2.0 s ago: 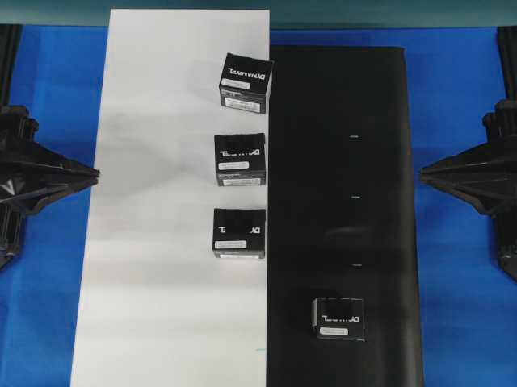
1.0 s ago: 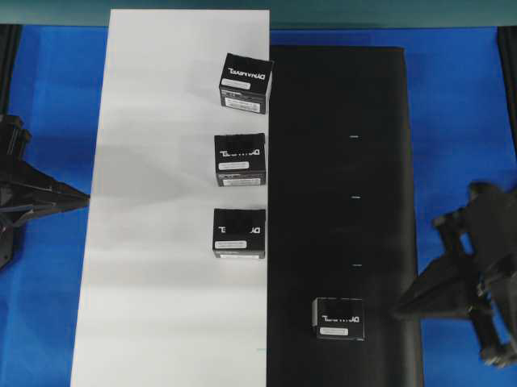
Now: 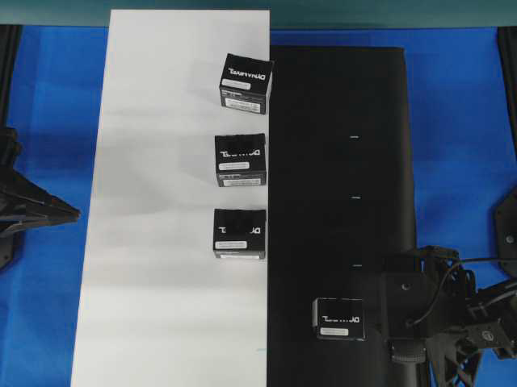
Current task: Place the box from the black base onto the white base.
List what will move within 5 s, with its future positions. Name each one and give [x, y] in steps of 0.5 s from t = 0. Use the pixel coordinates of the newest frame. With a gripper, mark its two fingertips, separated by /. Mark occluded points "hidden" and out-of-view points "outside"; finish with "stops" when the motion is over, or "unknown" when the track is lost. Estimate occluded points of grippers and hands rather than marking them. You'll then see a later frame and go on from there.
black Dynamixel box: [338, 318] [338, 318] [338, 318] [338, 318] [336, 316] [334, 314] [333, 312] [336, 315] [324, 320] [304, 327] hidden
robot's right gripper: [378, 334]/[378, 330] [377, 364]/[377, 298] [369, 351]/[371, 289] [350, 347]/[352, 286] [334, 345]/[337, 284] [331, 347]/[334, 287] [329, 339]/[332, 298] [339, 341]/[341, 304] [330, 348]/[333, 306] [286, 365]/[287, 317] [252, 355]/[253, 308]

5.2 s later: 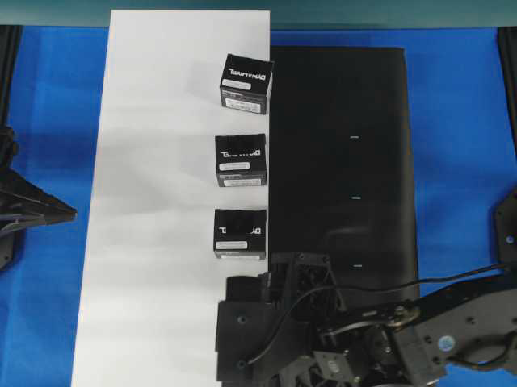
robot's left gripper: [71, 209]/[71, 209] [70, 208]/[70, 208] [70, 208]/[70, 208] [68, 208]/[68, 208] [66, 206]/[66, 206] [65, 206]/[65, 206] [64, 206]/[64, 206] [59, 205]/[59, 205] stops
robot's right gripper: [244, 356]/[245, 311] [238, 358]/[239, 314] [239, 358]/[240, 315] [237, 368]/[239, 298] [232, 370]/[233, 296] [234, 366]/[236, 289] [265, 351]/[267, 268] [324, 284]/[328, 207] [371, 241]/[375, 167] [406, 226]/[410, 156] [431, 222]/[433, 154]

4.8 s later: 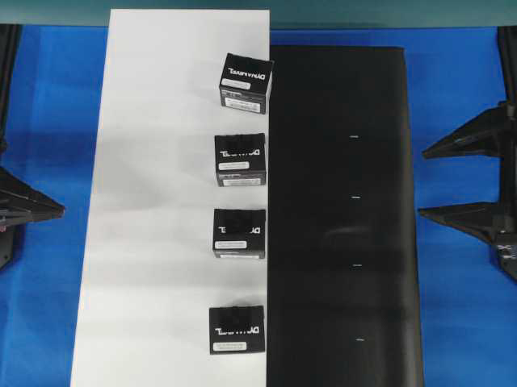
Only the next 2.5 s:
robot's right gripper: [425, 219]/[429, 151] [432, 223]/[433, 156] [434, 224]/[434, 156] [444, 225]/[444, 159] [466, 222]/[463, 155] unknown

